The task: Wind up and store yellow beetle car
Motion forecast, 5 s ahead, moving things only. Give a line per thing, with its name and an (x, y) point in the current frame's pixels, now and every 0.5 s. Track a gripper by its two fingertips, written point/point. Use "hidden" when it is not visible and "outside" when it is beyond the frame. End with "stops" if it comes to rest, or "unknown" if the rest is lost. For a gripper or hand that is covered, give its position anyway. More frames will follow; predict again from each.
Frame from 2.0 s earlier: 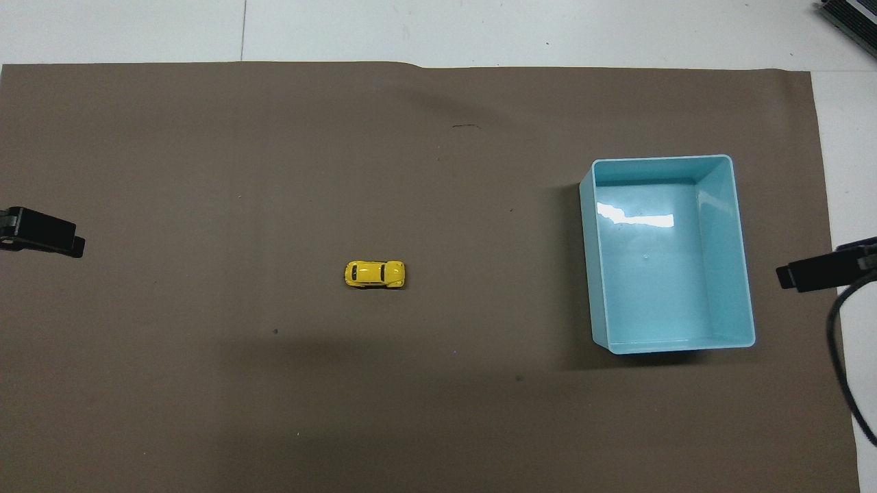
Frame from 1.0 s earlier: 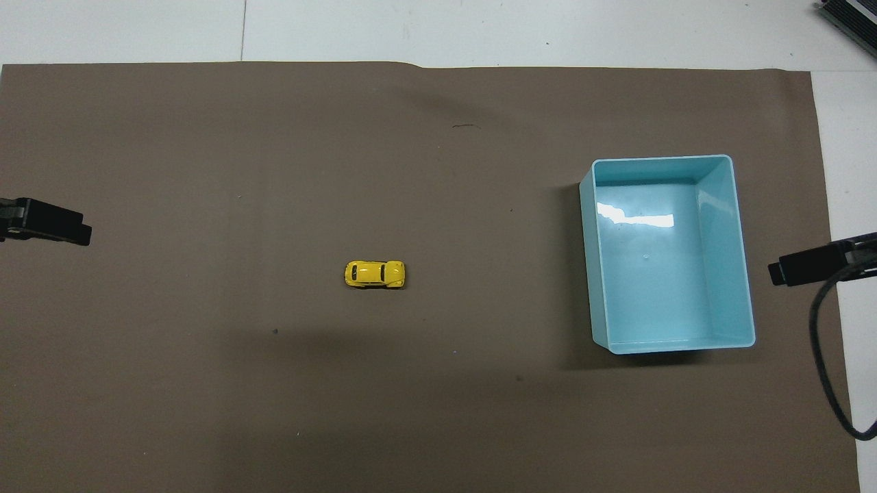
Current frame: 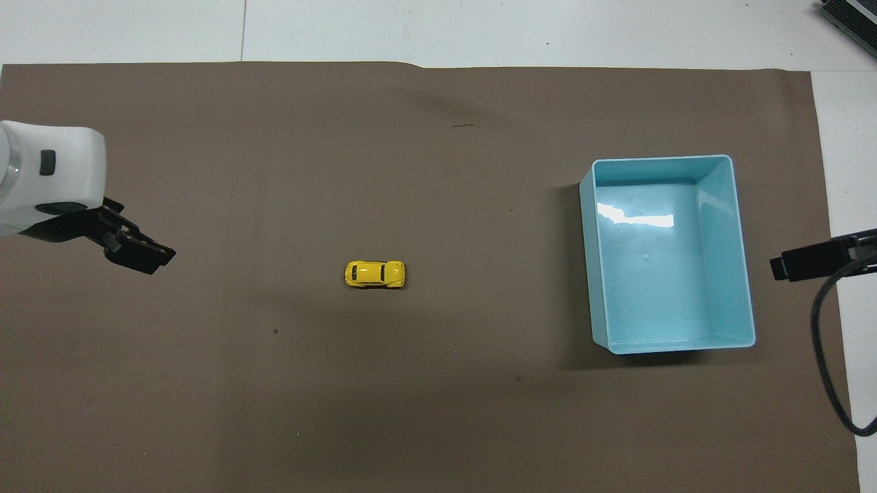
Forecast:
yellow beetle toy car: (375, 274) (375, 274) (375, 274) (375, 274) (375, 274) (376, 274) (381, 275) (393, 277) (392, 279) (371, 276) (344, 273)
robot's left gripper: (166, 255)/(119, 212) (205, 263)/(183, 209) (281, 274)/(268, 222) (337, 275)/(328, 226) (374, 296)/(364, 249) (377, 293)/(369, 259) (378, 286)/(375, 263) (398, 296)/(393, 273) (393, 294)/(389, 270) (371, 290)/(369, 266) (337, 285)/(335, 261)

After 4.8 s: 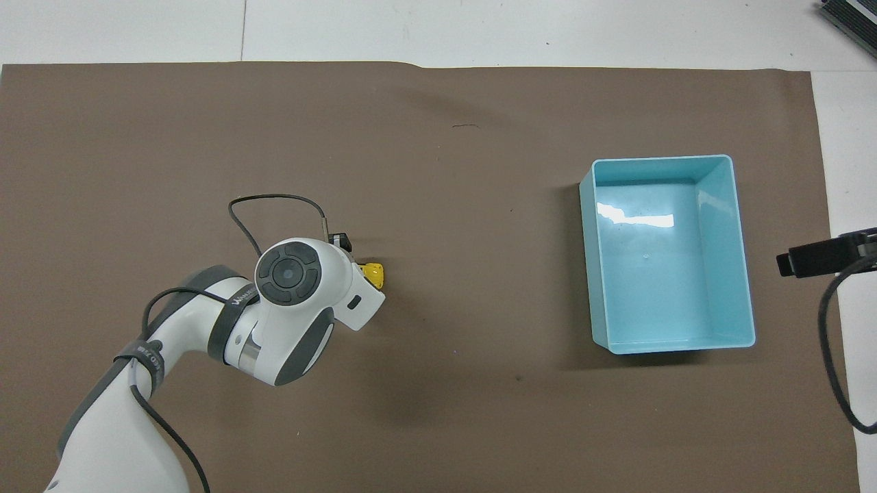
yellow beetle toy car: (355, 274) (329, 271) (306, 268) (377, 272) (492, 275) (551, 275) stops
robot's left gripper: (350, 287)/(348, 263) (324, 283)/(323, 260) (301, 280)/(301, 257) (308, 291)/(308, 248) (301, 274)/(283, 225) (253, 224)/(202, 198) (184, 205)/(119, 189) (108, 213)/(33, 202) (108, 230)/(33, 220) (106, 237)/(31, 229) (107, 236)/(31, 232)
robot's right gripper: (868, 252)/(787, 265) (868, 252)/(787, 265) (870, 252)/(789, 264) (872, 252)/(791, 264) (870, 252)/(791, 268) (832, 267)/(769, 307) (736, 258)/(703, 320) (675, 254)/(659, 320) (623, 239)/(615, 299) (596, 231)/(588, 287) (595, 234)/(588, 289)

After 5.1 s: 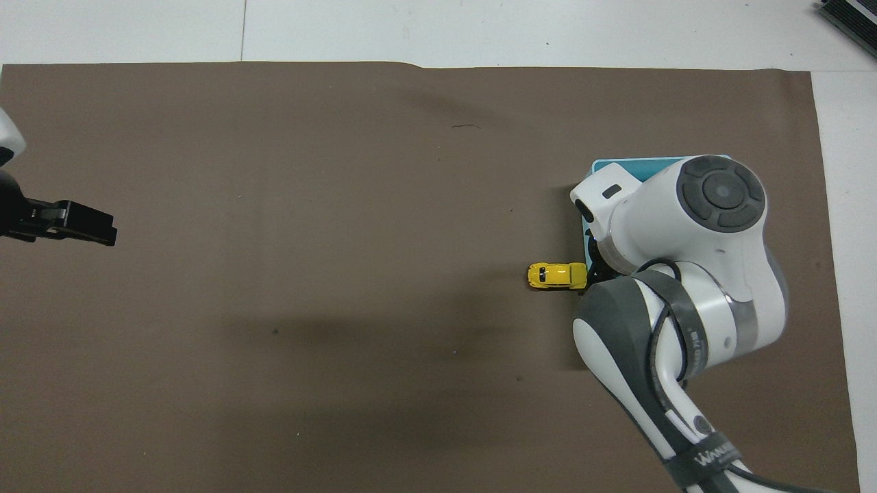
yellow beetle toy car: (558, 275) (558, 275) (558, 275) (558, 275) (557, 275) (553, 273) (544, 267) (546, 262) (581, 256) (629, 252) (647, 255)
robot's right gripper: (592, 235)/(586, 289) (579, 239)/(574, 291) (563, 245)/(559, 294) (558, 248)/(558, 294) (557, 262)/(557, 285) (550, 260)/(549, 282) (542, 254)/(541, 276) (543, 250)/(543, 272) (586, 242)/(585, 267) (633, 237)/(634, 261) (656, 239)/(658, 262)

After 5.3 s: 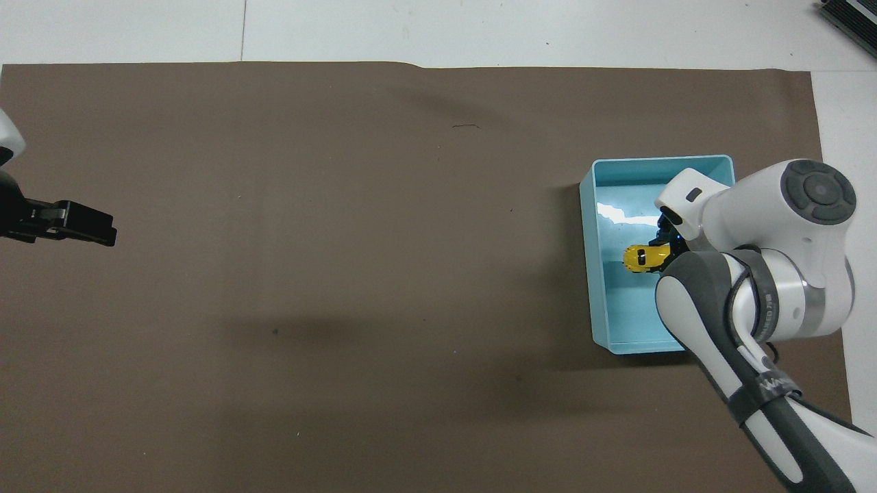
yellow beetle toy car: (656, 257) (648, 267) stops
robot's right gripper: (655, 244)/(657, 267) (648, 254)/(649, 276) (644, 258)/(646, 280) (647, 239)/(651, 287) (666, 209)/(660, 261) (703, 188)/(676, 239) (767, 190)/(715, 229) (788, 191)/(720, 202) (792, 192)/(721, 190) (806, 194)/(733, 192) (805, 208)/(730, 208)

